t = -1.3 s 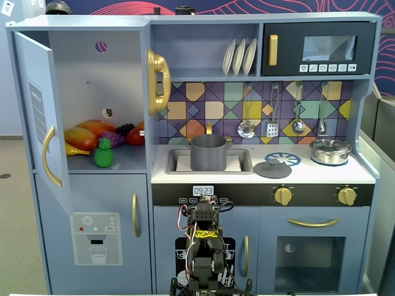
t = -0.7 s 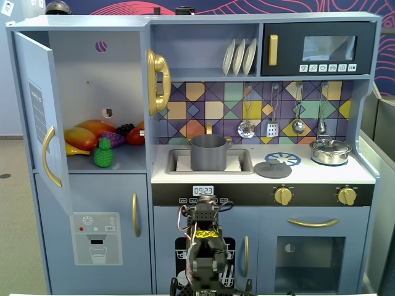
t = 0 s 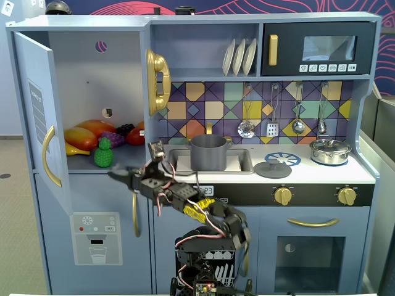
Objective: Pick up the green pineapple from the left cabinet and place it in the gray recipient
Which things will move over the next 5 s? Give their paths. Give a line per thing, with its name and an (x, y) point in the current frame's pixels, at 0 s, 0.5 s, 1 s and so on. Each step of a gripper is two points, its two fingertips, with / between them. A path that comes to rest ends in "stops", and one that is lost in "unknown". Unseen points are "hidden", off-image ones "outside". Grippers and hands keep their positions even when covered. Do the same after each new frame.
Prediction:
green toy pineapple: (104, 154) (104, 154) (104, 153) (133, 139) (161, 126) (178, 118) hidden hidden hidden hidden hidden
black robot gripper: (108, 173)/(117, 166) (94, 162)/(117, 156) (92, 159)/(114, 155) (122, 144)/(142, 140) (152, 130)/(170, 126) (183, 123)/(198, 121) (201, 130)/(217, 130) (201, 147)/(217, 147) (202, 178)/(213, 178) (204, 210)/(209, 210) (204, 209)/(208, 209)

